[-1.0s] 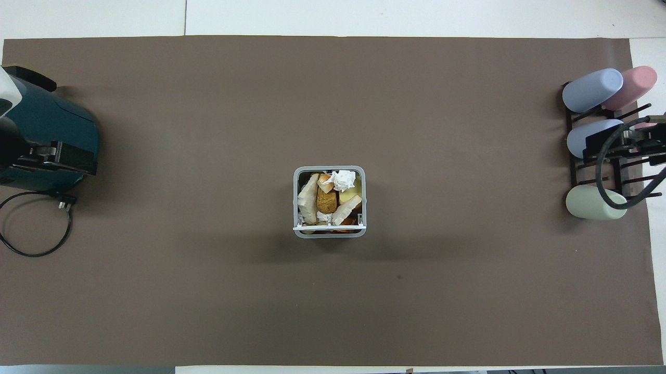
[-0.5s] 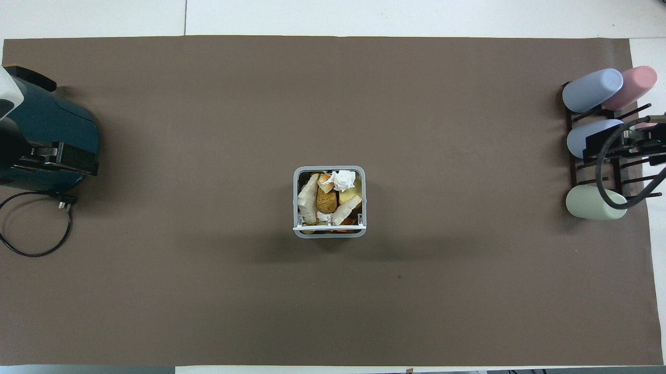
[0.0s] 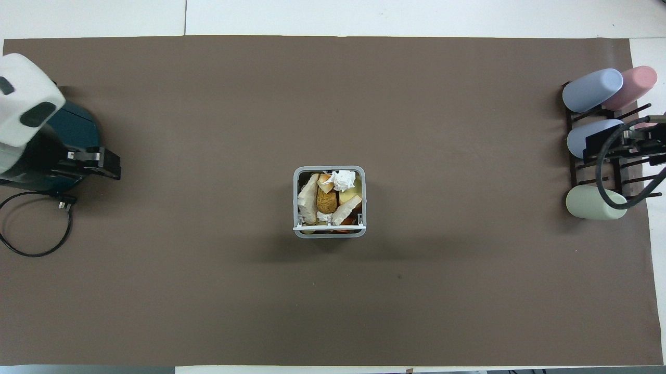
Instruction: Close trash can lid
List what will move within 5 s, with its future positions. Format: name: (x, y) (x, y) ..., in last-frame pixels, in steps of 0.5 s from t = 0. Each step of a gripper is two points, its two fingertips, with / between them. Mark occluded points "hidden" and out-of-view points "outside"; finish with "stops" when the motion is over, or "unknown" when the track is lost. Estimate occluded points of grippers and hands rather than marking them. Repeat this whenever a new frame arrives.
white trash can lid: (330, 229) (330, 229) (330, 229) (330, 227) (330, 219) (330, 210) (330, 204) stops
robot's left gripper: (115, 171)/(74, 171) (241, 223)/(240, 223) (323, 259)/(322, 259) (327, 242)/(326, 242) (325, 221)/(324, 221) (324, 199)/(323, 199) (321, 182)/(321, 182) (324, 177)/(323, 177) (325, 177)/(325, 177) (325, 177)/(325, 177) (282, 170)/(282, 170)

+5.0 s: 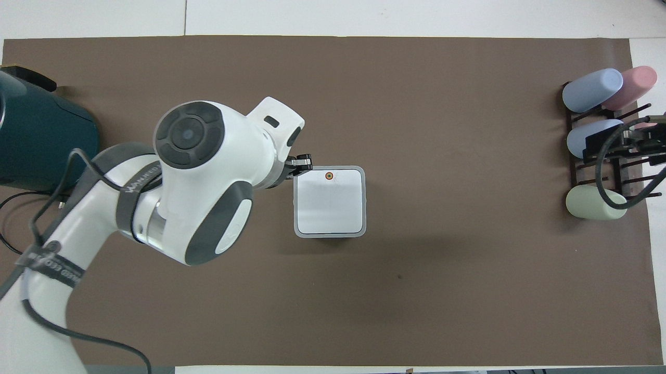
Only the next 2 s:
robot's left gripper: (288, 171)/(288, 171) (175, 166)/(158, 168) (77, 175)/(22, 177) (73, 194)/(15, 193) (85, 191)/(28, 190)

